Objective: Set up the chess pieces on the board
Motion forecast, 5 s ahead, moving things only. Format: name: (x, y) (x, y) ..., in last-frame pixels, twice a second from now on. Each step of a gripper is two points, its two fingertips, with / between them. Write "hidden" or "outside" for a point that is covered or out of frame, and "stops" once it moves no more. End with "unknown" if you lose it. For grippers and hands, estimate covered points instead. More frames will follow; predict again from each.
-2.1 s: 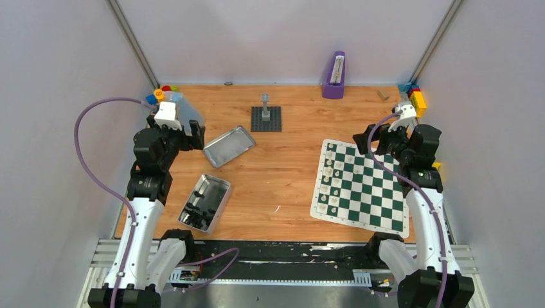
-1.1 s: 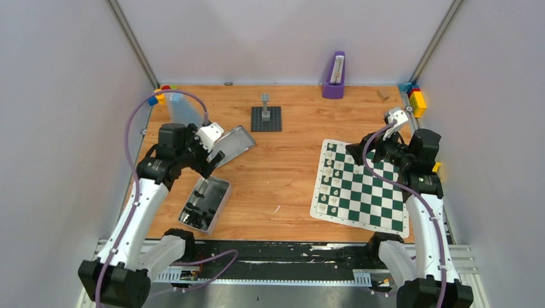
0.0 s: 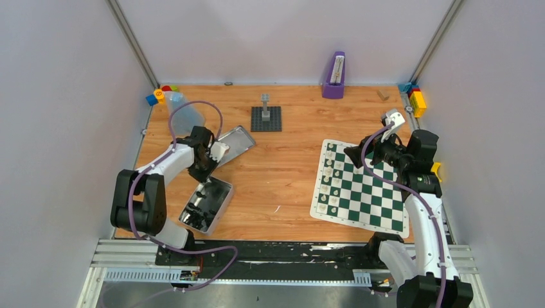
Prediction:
metal tin of chess pieces: (206, 204) (216, 193) (226, 186) stops
robot's left gripper: (203, 182)/(205, 183) (217, 171)/(217, 171) (224, 164)/(224, 164) (217, 162)/(226, 166) (211, 150)/(227, 157) (213, 151)/(228, 158) (214, 150)/(229, 158) (224, 146)/(238, 156) (271, 148)/(279, 164) (306, 163)/(313, 166) (315, 168)/(323, 168)
robot's right gripper: (344, 149)/(365, 137) (344, 150)/(364, 138) (344, 149)/(364, 139) (347, 141)/(367, 135) (342, 145)/(356, 141) (342, 148)/(353, 144) (338, 148)/(348, 144) (329, 148)/(340, 143) (336, 138)/(350, 134) (360, 136)/(375, 134) (360, 143)/(375, 142)

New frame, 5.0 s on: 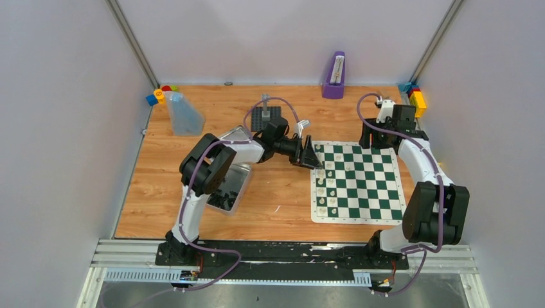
green and white chessboard: (357, 181) (357, 181) (357, 181) (357, 181) (352, 180) (333, 177) (331, 176) stops
robot's left gripper: (315, 168)/(323, 168) (316, 170)/(325, 169) (315, 173)/(326, 173) (314, 172)/(325, 173) (309, 171)/(321, 173) (290, 159)/(302, 162) (279, 150)/(290, 153) (263, 150)/(275, 159) (242, 140)/(256, 155) (235, 137)/(249, 152) (231, 135)/(246, 150)
robot's right gripper: (360, 143)/(375, 142) (361, 144)/(376, 144) (362, 145)/(376, 145) (363, 145)/(377, 145) (364, 145)/(378, 145) (364, 145)/(378, 145) (362, 147)/(377, 147) (333, 167)/(342, 157) (320, 202)/(323, 189) (315, 204)/(316, 192) (308, 204)/(309, 191)

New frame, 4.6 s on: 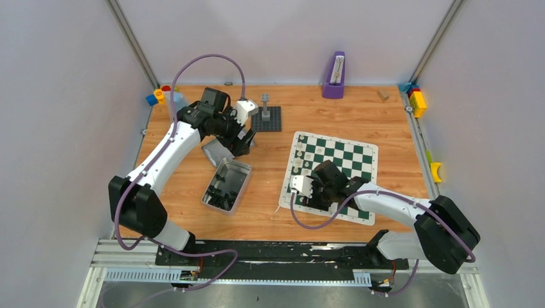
green and white chessboard: (330, 177) (326, 178) (319, 176) (313, 172) (312, 171) (312, 170) (311, 171) (309, 174) (306, 178) stops
robot's left gripper: (234, 137)/(248, 152) (228, 134)/(244, 149) (219, 130)/(236, 145) (216, 129)/(234, 145) (216, 130)/(234, 146) (217, 133)/(235, 149) (218, 141)/(235, 157) (215, 140)/(232, 157) stops
robot's right gripper: (314, 205)/(315, 192) (304, 203)/(307, 191) (291, 194)/(296, 183) (282, 182)/(289, 173) (280, 178)/(288, 167) (305, 185)/(313, 171) (320, 205)/(324, 192) (310, 212)/(312, 198) (293, 217)/(295, 202) (295, 197)/(301, 181) (334, 196)/(341, 182)

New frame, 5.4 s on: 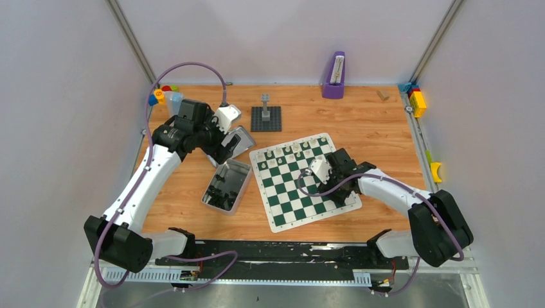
robot's right gripper: (334, 201)/(341, 188) (326, 207)/(331, 193) (320, 215)/(324, 200) (315, 198)/(322, 185) (303, 178)/(311, 170) (304, 179)/(309, 173) (305, 177)/(308, 173) (307, 171)/(308, 170) (317, 155)/(319, 154) (319, 158)/(320, 157) (318, 161)/(321, 159)

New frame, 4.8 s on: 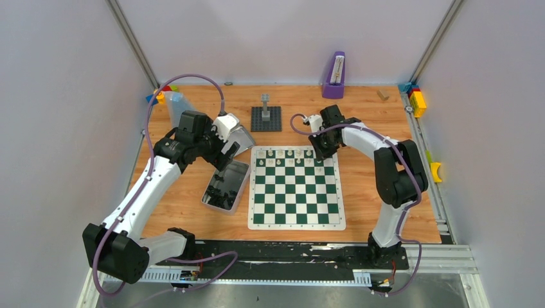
robot's left gripper: (214, 143)/(231, 160) (214, 143)/(231, 160) (214, 144)/(231, 160) (214, 143)/(231, 160) (214, 144)/(231, 160) (214, 144)/(231, 160) (214, 144)/(231, 160) (214, 144)/(231, 160) (210, 151)/(225, 168) (223, 169)/(227, 185) (223, 187)/(227, 198)
robot's right gripper: (319, 160)/(320, 159) (315, 162)/(324, 157) (317, 166)/(325, 161) (317, 170)/(322, 167) (319, 169)/(321, 168) (330, 162)/(332, 161) (329, 161)/(331, 161) (327, 163)/(331, 161) (324, 157)/(334, 152) (325, 160)/(334, 155) (325, 162)/(333, 157)

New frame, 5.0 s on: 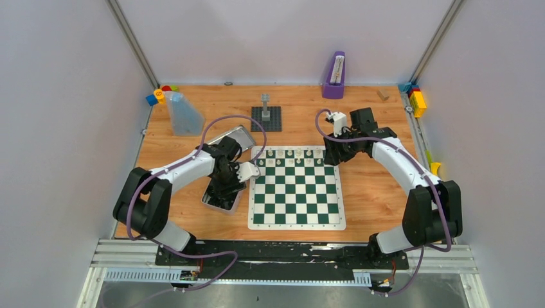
robot's left gripper: (223, 187)/(227, 198) (225, 194)/(225, 195) (238, 186)/(238, 187) (257, 202)/(257, 204) (262, 205)/(262, 208) (261, 203)/(261, 212) (237, 171)/(241, 184) (224, 170)/(227, 180) (223, 174)/(223, 184) (223, 175)/(222, 178) (239, 164)/(239, 166)

